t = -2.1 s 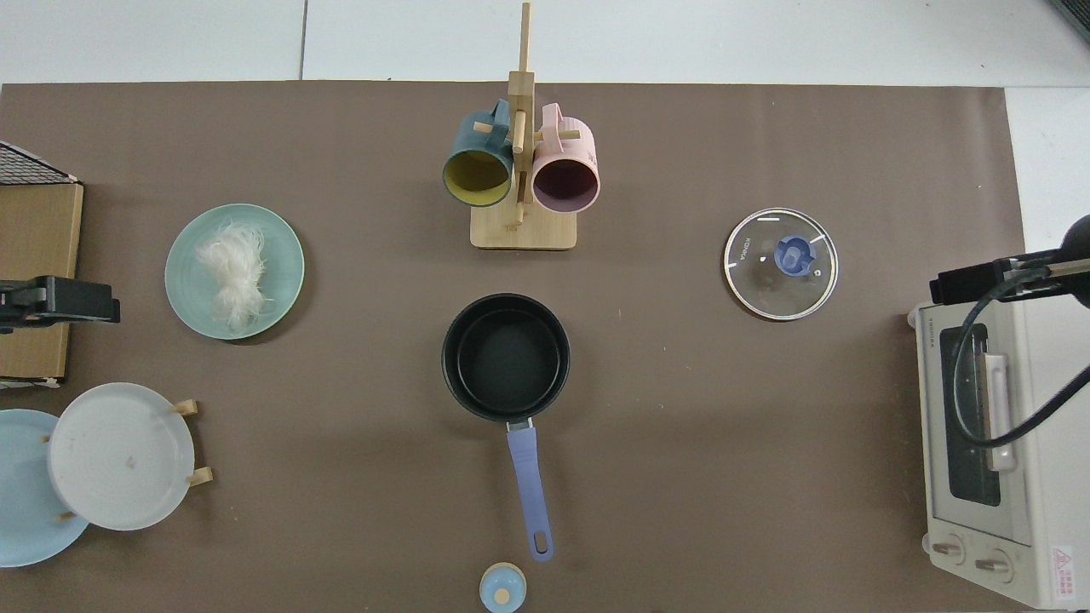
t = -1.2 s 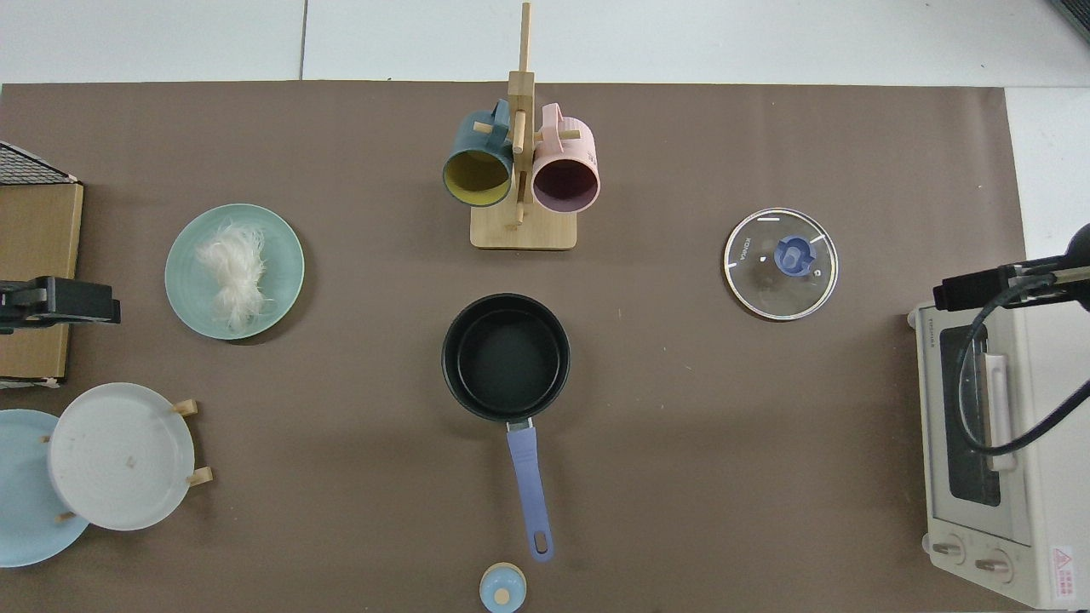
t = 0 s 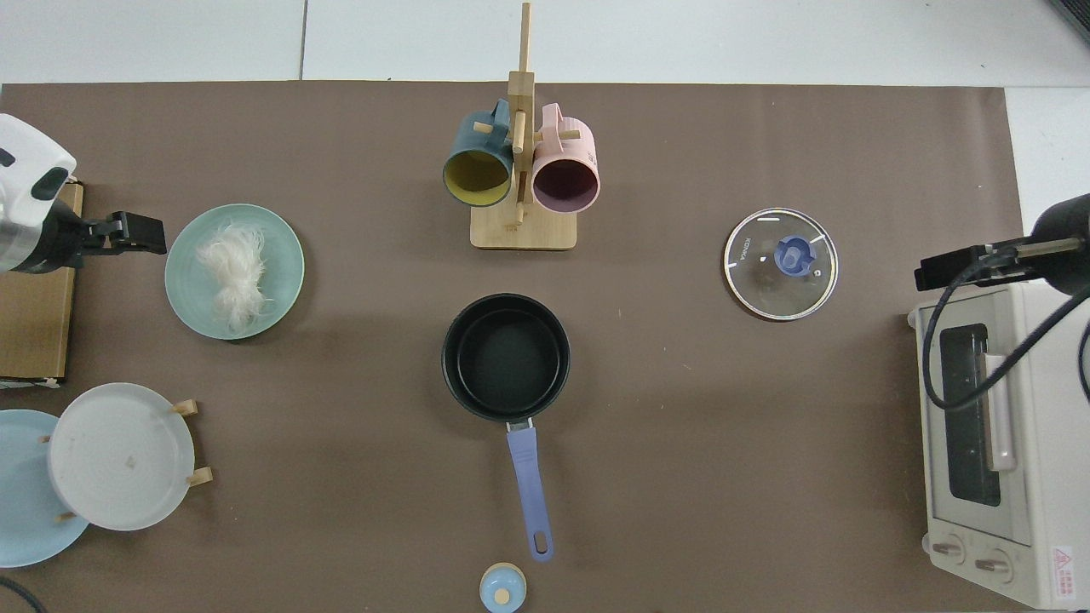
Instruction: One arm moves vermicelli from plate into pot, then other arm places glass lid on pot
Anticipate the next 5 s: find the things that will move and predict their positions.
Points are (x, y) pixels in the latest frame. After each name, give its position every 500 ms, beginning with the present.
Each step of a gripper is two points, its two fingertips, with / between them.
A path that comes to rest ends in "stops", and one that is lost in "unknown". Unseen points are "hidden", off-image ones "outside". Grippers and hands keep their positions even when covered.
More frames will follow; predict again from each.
white vermicelli bundle: (235, 274) (235, 274) (235, 274) (236, 276) (238, 278) (241, 278) (304, 279) (432, 325) (484, 357) (504, 371) (510, 373)
glass lid with blue knob: (780, 264) (780, 264) (780, 264) (780, 264) (779, 264) (779, 264) (774, 262) (782, 249) (799, 253) (822, 288) (818, 332)
robot's left gripper: (161, 245)/(83, 258) (232, 243)/(168, 258) (243, 246)/(182, 265) (255, 252)/(198, 273) (250, 257)/(217, 269) (251, 256)/(228, 263) (294, 252)/(267, 260) (452, 300)/(423, 305) (494, 329)/(466, 333) (515, 347)/(491, 351) (521, 350)/(497, 354)
robot's right gripper: (1014, 271)/(927, 280) (941, 237)/(864, 241) (886, 225)/(816, 228) (849, 233)/(787, 235) (827, 236)/(768, 237) (817, 253)/(759, 252) (801, 256)/(766, 256) (801, 242)/(774, 242) (821, 244)/(792, 244) (853, 271)/(821, 272) (838, 333)/(808, 335)

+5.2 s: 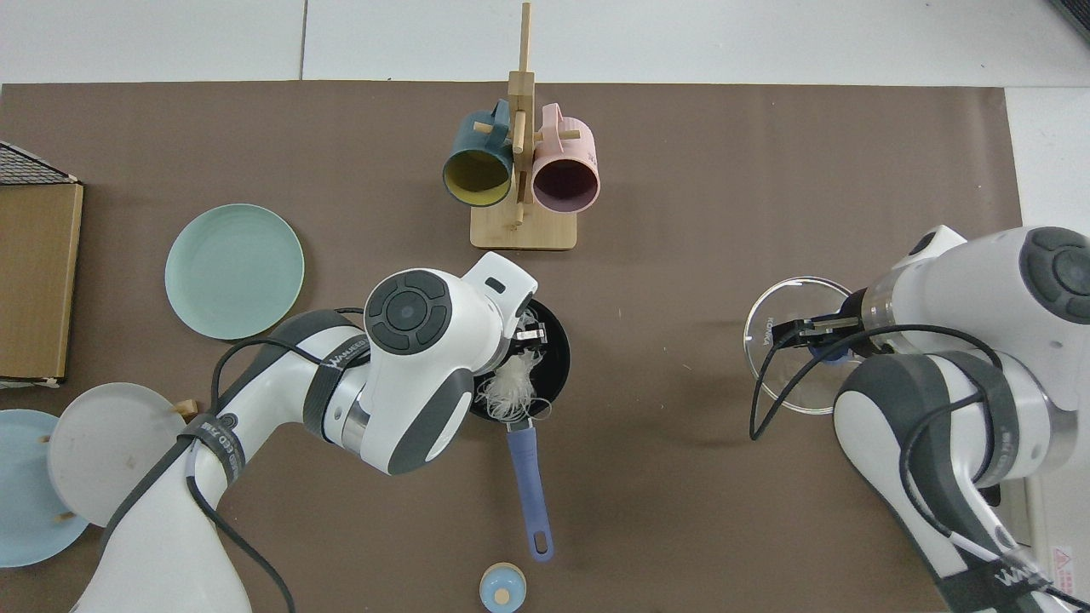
glass lid with blue knob: (812, 346) (757, 356) (673, 369) (582, 373) (522, 362) (502, 355) stops
robot's left gripper: (521, 347)/(498, 352) (511, 313)/(452, 329) (416, 271)/(341, 294) (233, 288)/(144, 302) (173, 293)/(83, 303) (184, 310)/(94, 313) stops
robot's right gripper: (831, 337)/(800, 339) (782, 347)/(750, 346) (699, 368)/(667, 361) (602, 377)/(571, 366) (540, 350)/(512, 337) (524, 345)/(496, 332) (521, 349)/(494, 336) (522, 349)/(495, 335) (522, 351)/(496, 337) (527, 357)/(501, 343) (541, 358)/(493, 330)

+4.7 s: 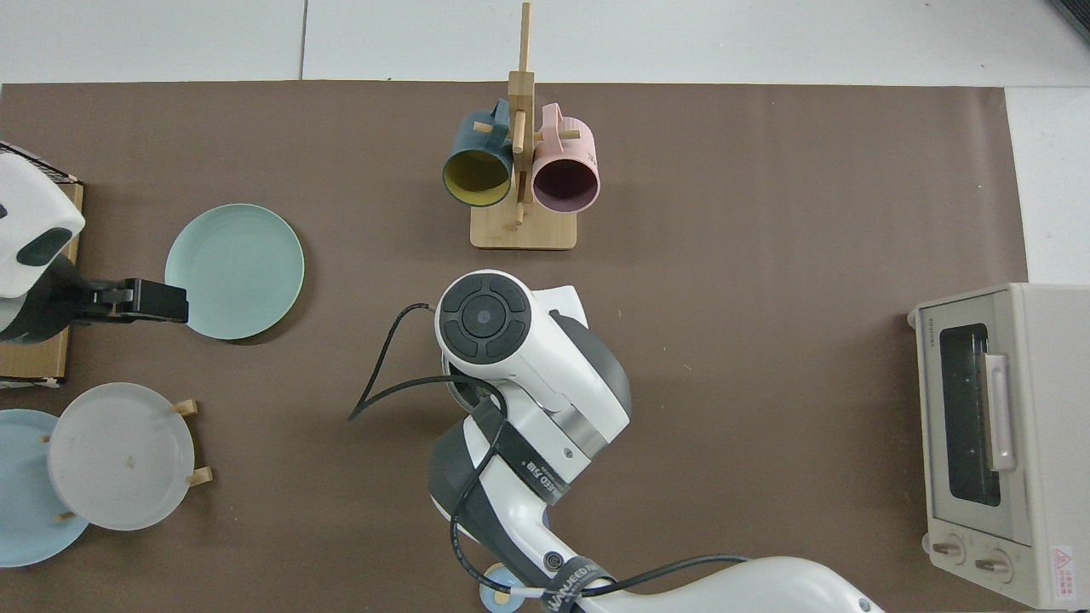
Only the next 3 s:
robot's right gripper: (527, 357)/(501, 342) (554, 357)/(496, 322) (603, 311)/(536, 271) (781, 255)/(705, 239) (918, 235)/(837, 241) (1018, 258)/(926, 270) (1060, 289)/(964, 299)

